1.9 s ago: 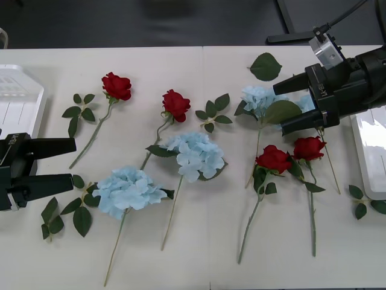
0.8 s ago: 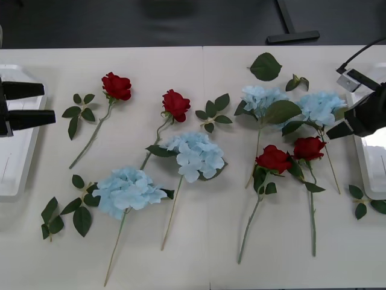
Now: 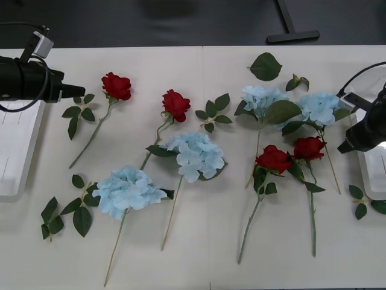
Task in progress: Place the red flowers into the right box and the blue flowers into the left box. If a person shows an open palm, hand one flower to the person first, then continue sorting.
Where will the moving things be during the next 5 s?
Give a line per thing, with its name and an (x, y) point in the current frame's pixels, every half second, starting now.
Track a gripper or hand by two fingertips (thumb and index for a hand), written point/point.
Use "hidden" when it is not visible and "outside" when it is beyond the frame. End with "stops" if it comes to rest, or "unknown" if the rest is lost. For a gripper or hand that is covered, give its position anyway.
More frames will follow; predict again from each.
red rose with bare stem: (108, 108) (108, 108) (108, 108) (108, 108) (108, 108) (108, 108) (107, 107) (109, 104) (106, 90) (85, 68) (74, 52)
blue hydrangea: (317, 123) (312, 127) (311, 127) (311, 128) (311, 129) (310, 129) (308, 117) (295, 90) (257, 58) (224, 30) (214, 20)
robot's left gripper: (83, 90)/(64, 76) (107, 104)/(87, 91) (119, 106)/(99, 95) (122, 113)/(101, 106) (117, 119)/(95, 108) (117, 120)/(95, 107) (108, 115)/(102, 111) (106, 112)/(106, 112) (112, 100)/(112, 100) (89, 87)/(89, 87) (68, 81)/(68, 81)
robot's right gripper: (343, 149)/(367, 132) (318, 155)/(342, 139) (321, 151)/(332, 144) (325, 149)/(325, 149) (315, 154)/(333, 144) (317, 152)/(325, 147) (321, 145)/(322, 145) (313, 111)/(313, 111) (257, 100)/(257, 99) (208, 62)/(209, 62) (203, 57)/(203, 57)

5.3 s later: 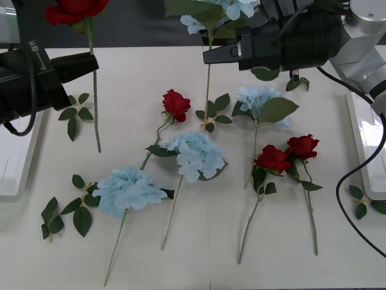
red rose with bare stem: (86, 39) (163, 50) (195, 44) (226, 39) (224, 39) (224, 39) (224, 39) (224, 39) (224, 39) (227, 40) (234, 44)
blue hydrangea: (213, 19) (257, 59) (278, 79) (299, 99) (301, 97) stops
red rose with leaves: (305, 172) (305, 172) (309, 176) (312, 181) stops
robot's left gripper: (92, 60)/(92, 60) (172, 74)/(172, 73) (223, 48)/(223, 47) (240, 41)/(240, 41) (240, 41)/(239, 41) (240, 41)/(239, 41) (240, 41)/(239, 41) (240, 41)/(239, 41) (240, 41)/(239, 41) (240, 42)/(238, 42) (258, 39)/(223, 44)
robot's right gripper: (203, 56)/(203, 56) (249, 86)/(249, 86) (295, 106)/(295, 106) (292, 123)/(298, 123) (288, 104)/(310, 108) (277, 88)/(286, 82) (267, 94)/(262, 89) (262, 117)/(252, 107) (256, 118)/(255, 116) stops

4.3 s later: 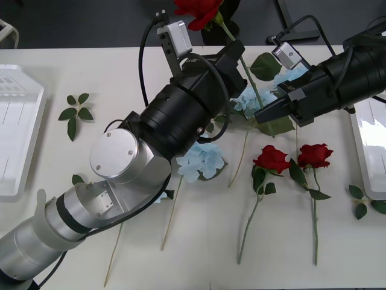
red rose with bare stem: (224, 39) (231, 42) (239, 46) (373, 62) hidden hidden hidden hidden hidden hidden hidden
robot's left gripper: (239, 42)/(239, 42) (250, 40)/(229, 43) (260, 39)/(222, 44) (250, 39)/(216, 47) (159, 53)/(141, 49) (82, 113)/(75, 110) (64, 207)/(38, 207) (96, 232)/(66, 223) (115, 244)/(86, 227) (133, 233)/(105, 217) (134, 231)/(116, 221)
robot's right gripper: (256, 117)/(256, 117) (256, 117)/(256, 117) (266, 112)/(266, 112) (379, 116)/(379, 116) outside outside outside (375, 125)/outside (334, 130)/(365, 134) (328, 168)/(360, 166) (314, 175)/(345, 174)

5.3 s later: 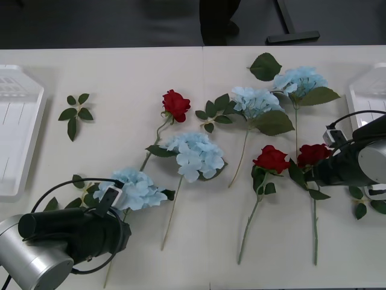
red rose with leaves: (312, 181) (311, 182) (314, 179) (317, 175) (330, 159) (360, 122) (379, 86) (357, 54) (327, 27) (264, 17) (215, 9)
human hand: outside outside outside outside outside outside (176, 38)/(194, 68) (175, 53)/(195, 82) (174, 66)/(196, 94) outside outside
robot's left gripper: (126, 226)/(123, 225) (122, 220)/(122, 219) (43, 170)/(42, 170) outside outside outside outside stops
robot's right gripper: (307, 178)/(338, 176) (300, 180)/(329, 179) (309, 180)/(317, 180) (312, 180)/(313, 180) (342, 152)/(342, 152) outside outside outside outside outside outside

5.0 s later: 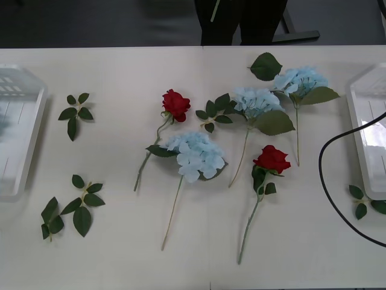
blue hydrangea: (302, 97) (302, 97) (302, 97) (302, 97) (302, 97) (302, 97) (298, 98) (293, 99) (288, 101) (275, 79) (263, 57)
robot's left gripper: outside outside outside outside outside outside (35, 109)/outside (120, 99)/(90, 94) (159, 115)/(131, 108) (173, 128)/(147, 118) (176, 135)/(150, 125)
robot's right gripper: outside outside outside (229, 42)/(243, 29) (285, 92)/(303, 78) (308, 114)/(328, 102) (293, 120)/(315, 113) (277, 118)/(294, 113) (287, 118)/(287, 118) (306, 84)/(307, 84) (261, 60)/(261, 60)

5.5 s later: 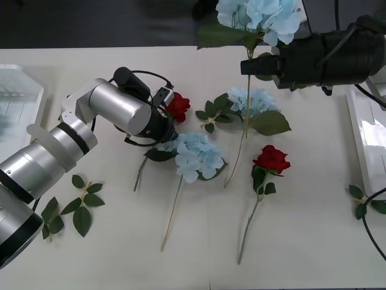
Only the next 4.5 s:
blue hydrangea: (251, 35) (249, 36) (247, 35) (245, 32) (243, 31) (242, 30) (224, 31) (146, 25) hidden hidden
robot's left gripper: (176, 135)/(151, 123) (165, 125)/(140, 108) (173, 140)/(148, 129) (218, 130)/(193, 124) (247, 118)/(226, 117) (236, 118)/(235, 118) (234, 113)/(233, 113) (165, 100)/(164, 100) (26, 101)/(26, 101) outside
robot's right gripper: (241, 66)/(240, 66) (239, 69)/(239, 69) (234, 66)/(234, 66) (230, 63)/(230, 63) (226, 63)/(226, 63) (226, 63)/(226, 63) (225, 60)/(225, 59) (224, 71)/(226, 70) (241, 129)/(264, 131) (253, 167)/(286, 172)

